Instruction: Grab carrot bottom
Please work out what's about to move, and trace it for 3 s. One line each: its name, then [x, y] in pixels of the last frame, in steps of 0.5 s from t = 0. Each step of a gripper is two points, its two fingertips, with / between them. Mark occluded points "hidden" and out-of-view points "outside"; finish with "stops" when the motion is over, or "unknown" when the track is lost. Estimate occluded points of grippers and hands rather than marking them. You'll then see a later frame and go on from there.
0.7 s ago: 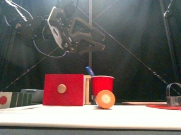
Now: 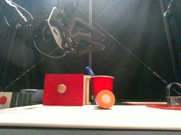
robot's left gripper: [101, 47]/[101, 37] [101, 47]/[101, 37] [101, 51]/[101, 41] [101, 51]/[101, 42] [101, 52]/[101, 42] [101, 52]/[101, 43] [101, 53]/[100, 44]

